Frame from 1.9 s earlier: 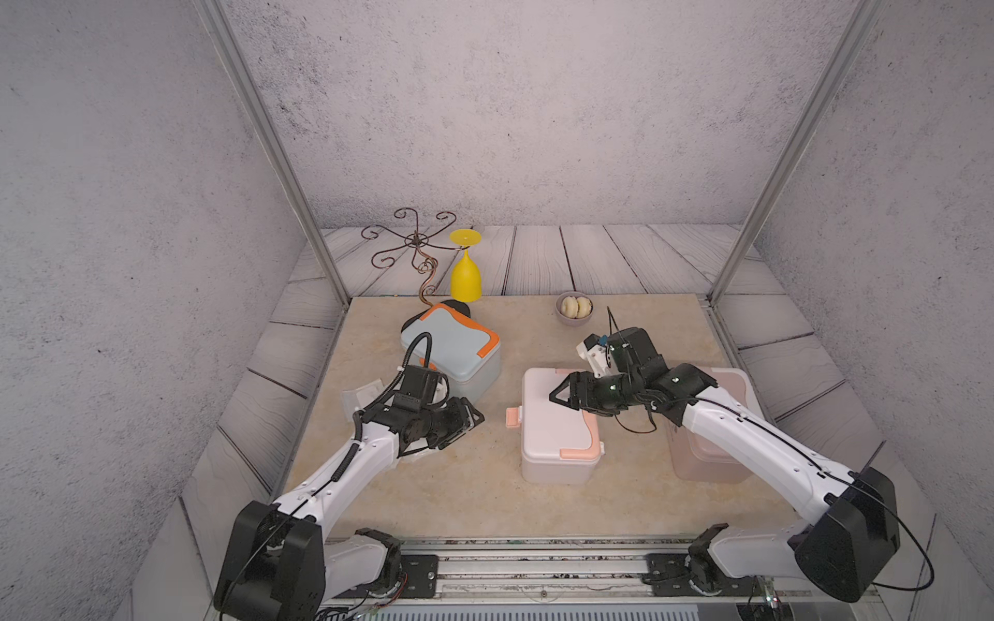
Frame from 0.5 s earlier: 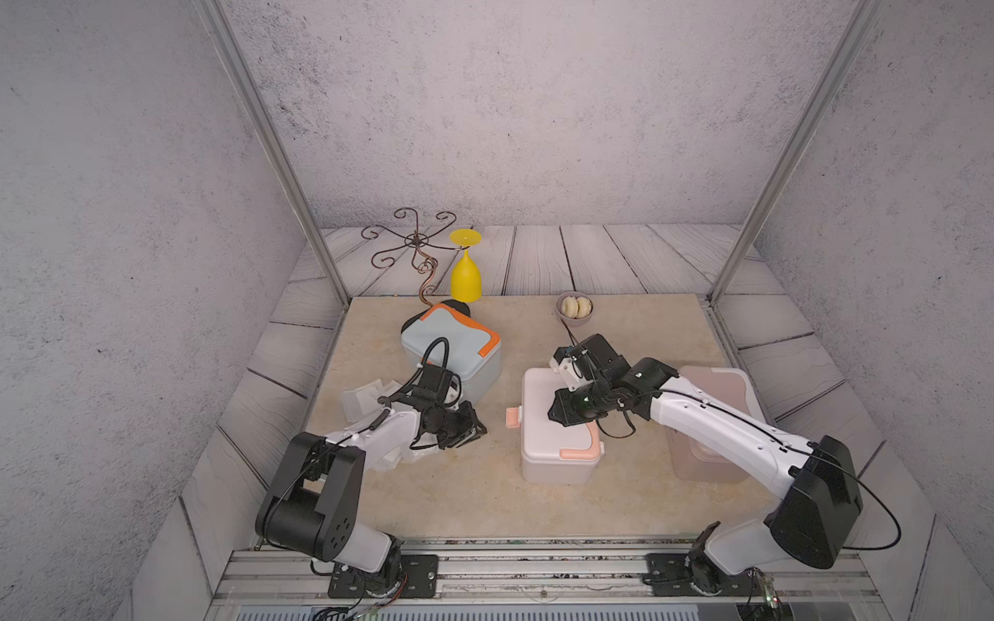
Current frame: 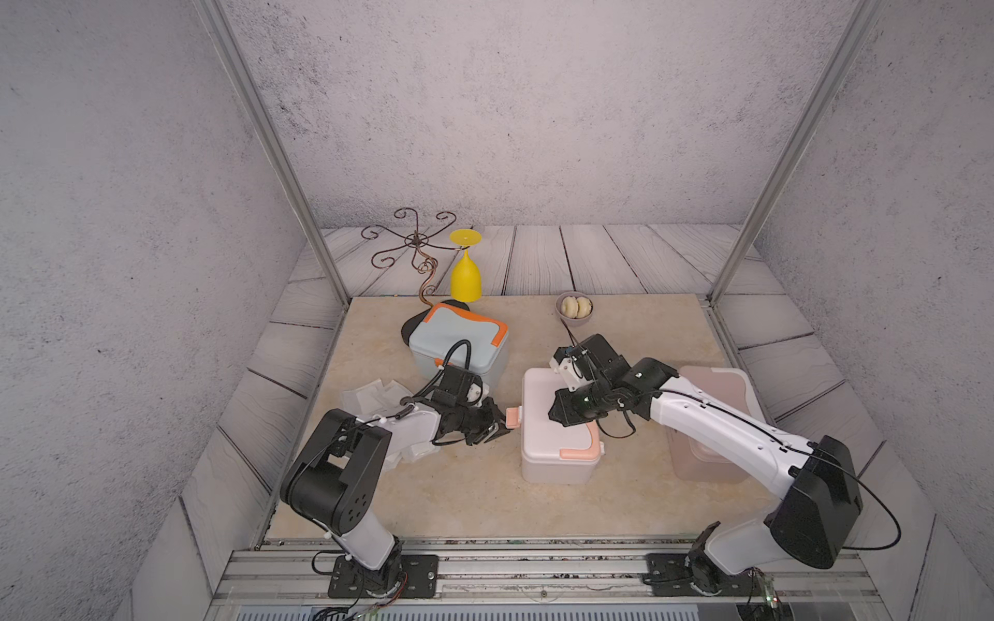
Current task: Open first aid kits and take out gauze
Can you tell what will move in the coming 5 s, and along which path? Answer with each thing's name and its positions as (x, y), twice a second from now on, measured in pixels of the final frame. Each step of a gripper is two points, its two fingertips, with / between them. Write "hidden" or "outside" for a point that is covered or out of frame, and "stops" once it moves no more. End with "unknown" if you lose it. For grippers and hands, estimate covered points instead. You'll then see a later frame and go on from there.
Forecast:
robot's left gripper: (510, 430)/(514, 426) (514, 417)/(517, 413) (505, 431)/(514, 418) (504, 419)/(518, 395) (525, 414)/(536, 393) (523, 414)/(534, 393) (518, 416)/(529, 395) (516, 413)/(526, 392) (506, 417)/(518, 399) (508, 408)/(509, 407) (516, 410)/(516, 410)

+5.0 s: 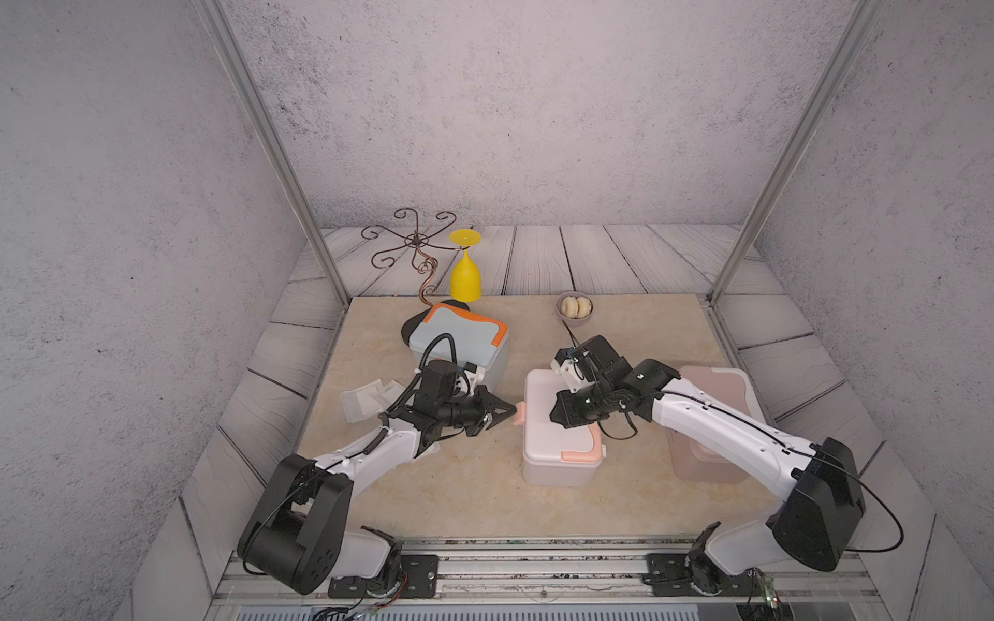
white first aid box with pink handle: (562, 427) (564, 427) (567, 429) (568, 430) (568, 430) (568, 430) (572, 428) (599, 399) (612, 391) (612, 391) (640, 398)
robot's left gripper: (516, 410)/(516, 410) (520, 411)/(520, 411) (528, 409)/(528, 409) (531, 427)/(531, 426) (513, 419)/(517, 417) (497, 467)/(530, 466) (518, 464)/(551, 468) (569, 436)/(598, 445) (561, 406)/(591, 413) (574, 385)/(600, 380) (608, 390)/(634, 385)
robot's right gripper: (551, 419)/(556, 418) (551, 419)/(556, 418) (551, 419)/(556, 418) (549, 418)/(554, 417) (557, 416)/(581, 410) (603, 460)/(640, 450) (609, 459)/(649, 453) (629, 413)/(671, 418) stops

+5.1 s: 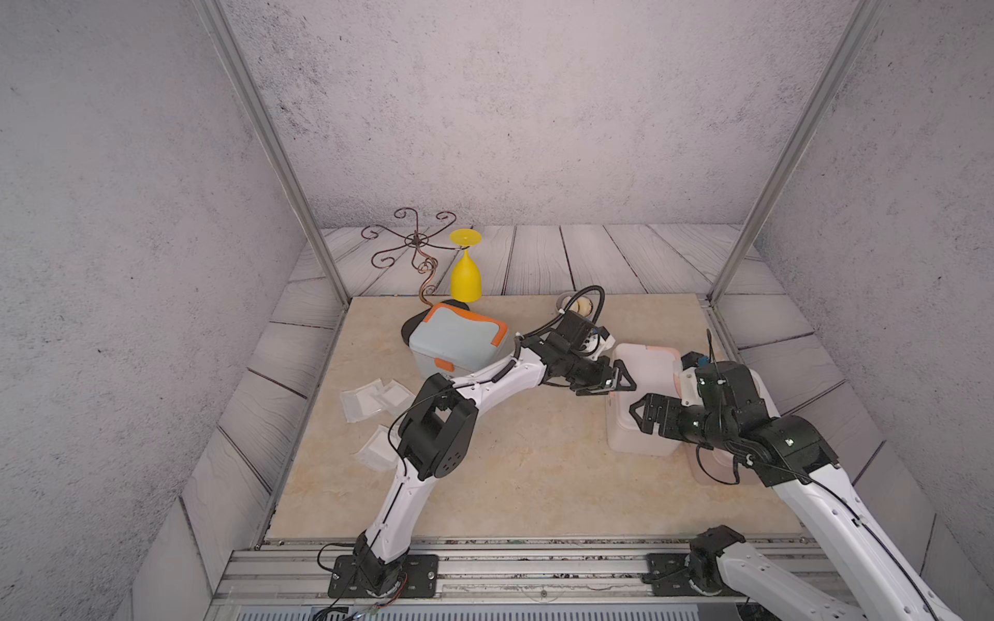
blue first aid box with orange handle: (460, 351) (460, 351) (460, 351) (460, 351) (460, 351) (460, 351) (465, 355) (488, 374) (531, 400) (559, 411) (560, 406)
robot's left gripper: (611, 392)/(637, 388) (610, 395)/(637, 391) (521, 314)/(556, 310) (423, 342)/(453, 324) (411, 375)/(435, 351) (407, 363)/(426, 335) (419, 361)/(434, 335) (449, 369)/(468, 347) (497, 402)/(522, 386) (520, 412)/(545, 397) (519, 396)/(541, 379)
robot's right gripper: (632, 409)/(672, 417) (631, 408)/(671, 417) (620, 404)/(657, 409) (584, 385)/(614, 390) (531, 321)/(554, 331) (497, 310)/(514, 320) (482, 333)/(496, 340) (497, 370)/(513, 372) (545, 408)/(570, 405) (568, 412)/(601, 408) (561, 404)/(593, 404)

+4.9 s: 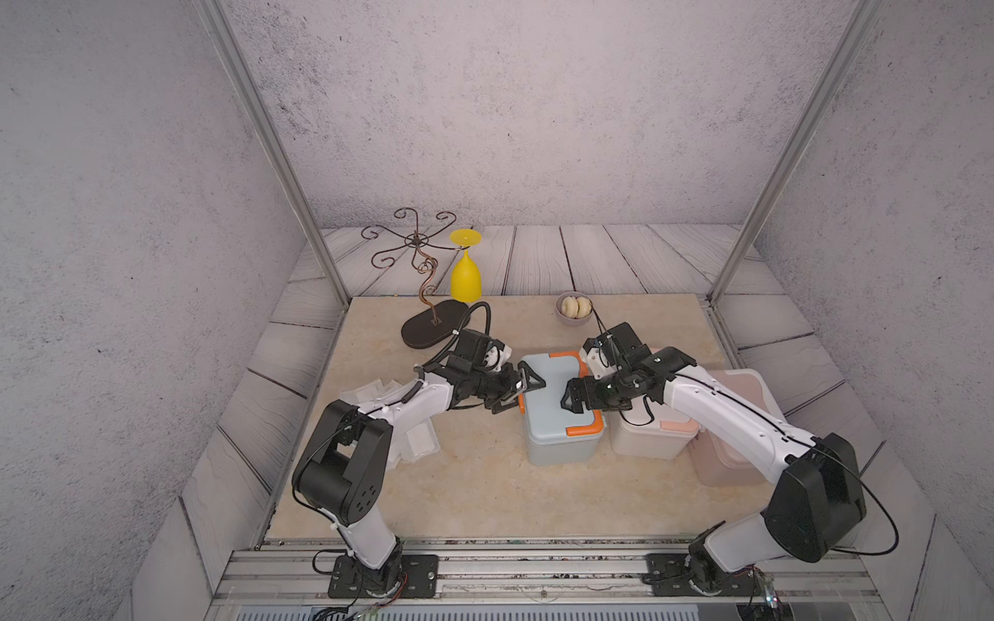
robot's left gripper: (522, 400)/(544, 384) (509, 411)/(525, 390) (518, 403)/(526, 383) (517, 403)/(523, 388) (512, 405)/(520, 391) (508, 407)/(518, 394) (501, 411)/(513, 399) (487, 415)/(506, 401) stops

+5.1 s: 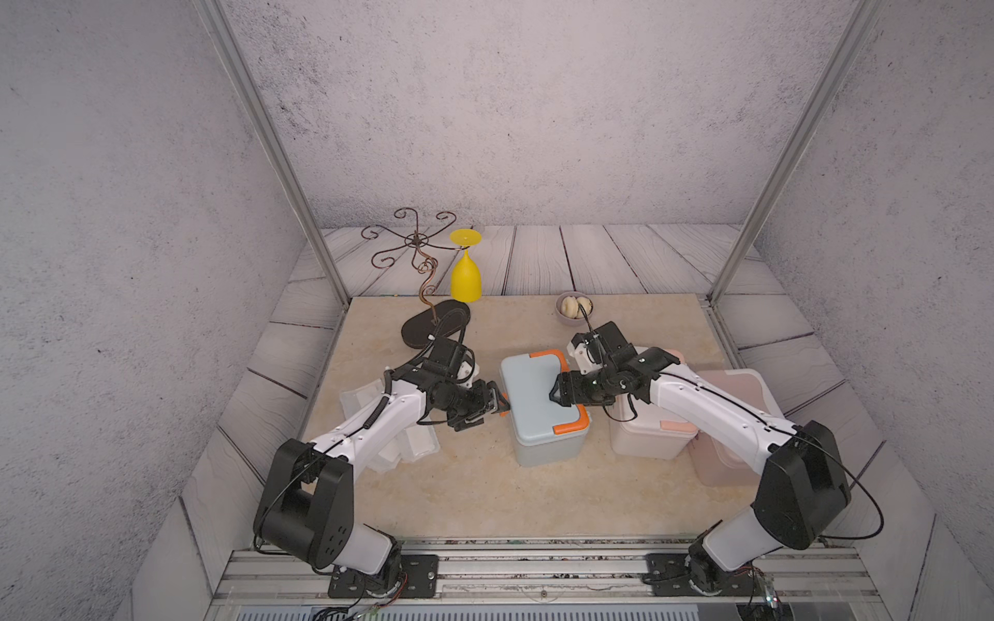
robot's left gripper: (484, 421)/(509, 408) (479, 422)/(503, 410) (458, 434)/(484, 419) (479, 422)/(507, 404) (495, 412)/(513, 392) (508, 410)/(522, 389) (505, 406)/(514, 394) (491, 413)/(504, 401) (467, 428)/(483, 416) (481, 406)/(501, 387) (484, 404)/(504, 385)
robot's right gripper: (551, 399)/(578, 398) (549, 398)/(576, 398) (547, 399)/(574, 398) (548, 398)/(575, 398) (550, 397)/(577, 396) (550, 397)/(577, 396) (549, 397)/(575, 397) (548, 397)/(575, 397) (548, 397)/(574, 397) (548, 397)/(573, 397) (539, 415)/(562, 416)

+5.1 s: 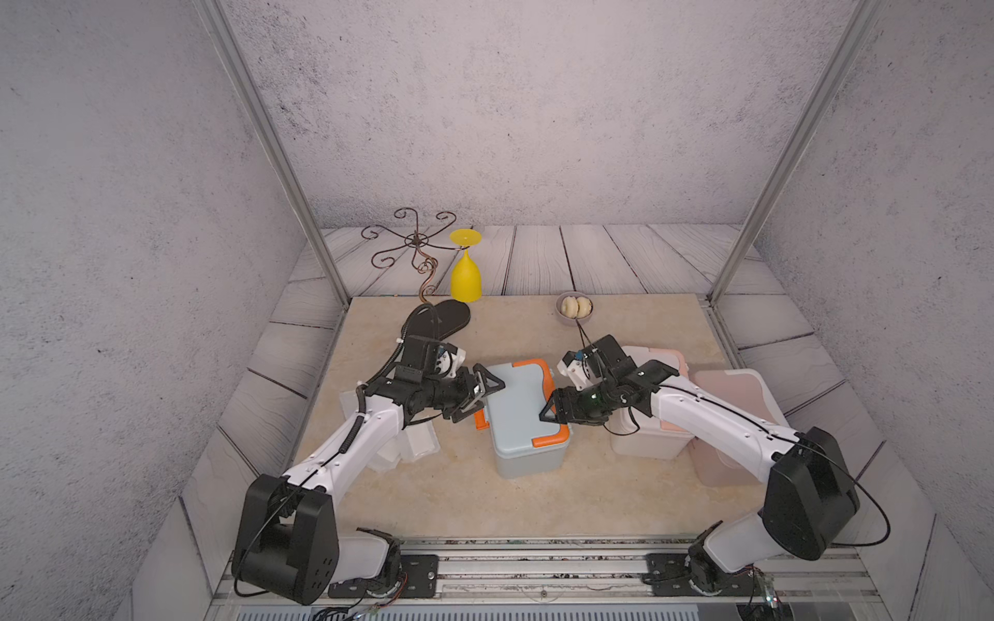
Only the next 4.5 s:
robot's left gripper: (484, 404)/(504, 385) (484, 410)/(505, 391) (487, 412)/(508, 393) (490, 412)/(511, 392) (497, 404)/(515, 383) (507, 392)/(522, 369) (522, 371)/(536, 349) (549, 354)/(565, 332) (559, 354)/(576, 333) (559, 353)/(577, 332)
robot's right gripper: (542, 417)/(566, 419) (553, 418)/(580, 420) (554, 417)/(578, 420) (551, 416)/(574, 419) (552, 402)/(577, 410) (555, 402)/(578, 414) (568, 396)/(595, 406) (592, 381)/(623, 378) (570, 396)/(602, 381) (561, 397)/(587, 381)

